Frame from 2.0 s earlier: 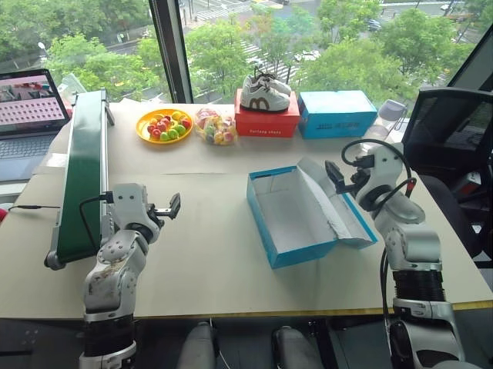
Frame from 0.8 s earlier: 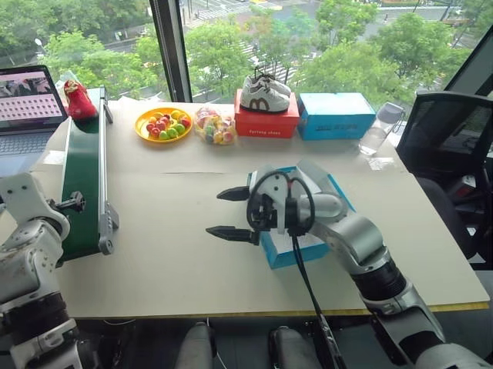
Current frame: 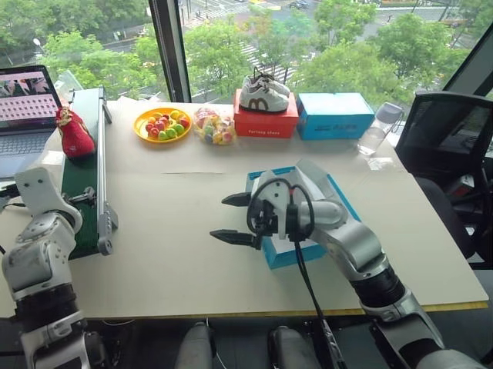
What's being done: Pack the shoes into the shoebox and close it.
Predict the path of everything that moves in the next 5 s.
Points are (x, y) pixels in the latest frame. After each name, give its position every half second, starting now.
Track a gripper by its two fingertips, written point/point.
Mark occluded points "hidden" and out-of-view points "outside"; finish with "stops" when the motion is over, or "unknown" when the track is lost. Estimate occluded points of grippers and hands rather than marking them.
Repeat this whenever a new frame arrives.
red shoe with cream laces: (75, 135) (73, 160) (71, 186) (92, 176) (119, 156) (178, 143) (231, 147) (238, 144) (239, 147) (289, 156) (287, 190)
left gripper: (92, 188)/(25, 186) (90, 185)/(23, 183) (95, 189)/(28, 185) (109, 176)/(61, 177) (127, 159)/(98, 165) (182, 147)/(162, 156) (233, 151)/(217, 156) (239, 150)/(223, 155) (249, 151)/(224, 153) (253, 199)/(236, 190) (252, 206)/(236, 194)
right gripper: (210, 233)/(221, 201) (210, 228)/(223, 198) (213, 226)/(226, 198) (218, 203)/(235, 181) (224, 176)/(245, 160) (231, 145)/(252, 142) (236, 129)/(248, 131) (243, 135)/(253, 136) (244, 138)/(253, 138) (293, 144)/(300, 141) (288, 179)/(294, 174)

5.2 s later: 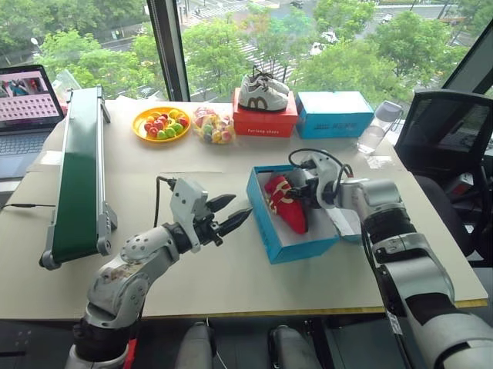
red shoe with cream laces: hidden hidden hidden hidden hidden (85, 121) (84, 144) (82, 169) (110, 170) (181, 133) (233, 155)
left gripper: (252, 208)/(236, 195) (195, 193)/(171, 185) (121, 196)/(68, 197) (121, 199)/(67, 199) (122, 198)/(68, 198) (124, 198)/(69, 197) (119, 199)/(67, 198) (114, 201)/(64, 201) (134, 187)/(96, 189) (201, 154)/(171, 155) (249, 179)/(219, 175)
right gripper: (286, 193)/(292, 187) (264, 158)/(278, 144) (222, 250)/(233, 220) (219, 244)/(232, 214) (219, 240)/(233, 210) (219, 235)/(234, 207) (220, 235)/(235, 207) (221, 235)/(237, 207) (228, 210)/(242, 193) (243, 147)/(255, 158) (240, 139)/(252, 161)

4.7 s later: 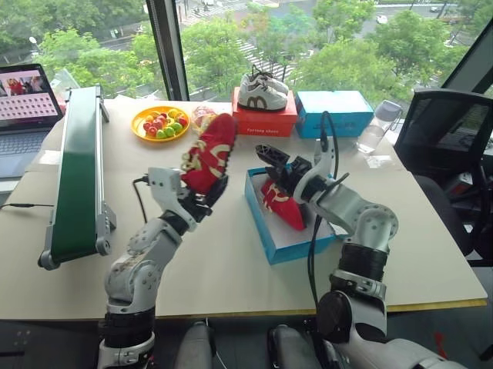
red shoe with cream laces: (210, 155) (241, 154) (255, 147) (290, 142) (285, 202) (286, 223) (287, 219) (291, 223) (283, 221) (287, 222) (289, 219)
left gripper: (227, 176)/(198, 171) (257, 180)/(227, 176) (257, 185)/(226, 178) (243, 218)/(219, 202) (232, 257)/(213, 232) (235, 252)/(215, 228) (237, 250)/(216, 225) (241, 248)/(222, 223) (250, 246)/(233, 218) (257, 254)/(240, 222) (256, 253)/(239, 221)
right gripper: (257, 147)/(266, 168) (236, 138)/(248, 159) (255, 141)/(262, 153) (288, 137)/(295, 144) (280, 197)/(287, 194) (277, 218)/(286, 208) (280, 204)/(287, 187) (326, 216)/(339, 211) (353, 262)/(366, 256) (353, 240)/(361, 226) (352, 232)/(361, 215)

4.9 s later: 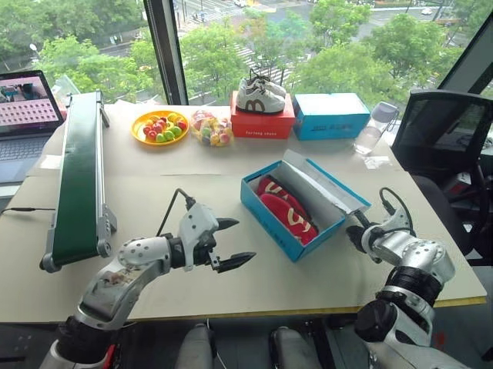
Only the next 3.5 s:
blue shoebox with hinged lid: (302, 206) (300, 206) (298, 204) (301, 191) (292, 199) (288, 204) (292, 204) (292, 204)
left gripper: (257, 253)/(240, 221) (253, 253)/(237, 221) (257, 249)/(240, 216) (257, 246)/(241, 214) (257, 244)/(242, 212) (255, 240)/(239, 209) (229, 220)/(198, 203) (186, 202)/(138, 202)
right gripper: (347, 230)/(357, 213) (374, 241)/(374, 223) (347, 215)/(369, 196) (356, 185)/(376, 171) (305, 183)/(318, 179) (271, 187)/(280, 191) (306, 181)/(315, 181) (364, 182)/(379, 171)

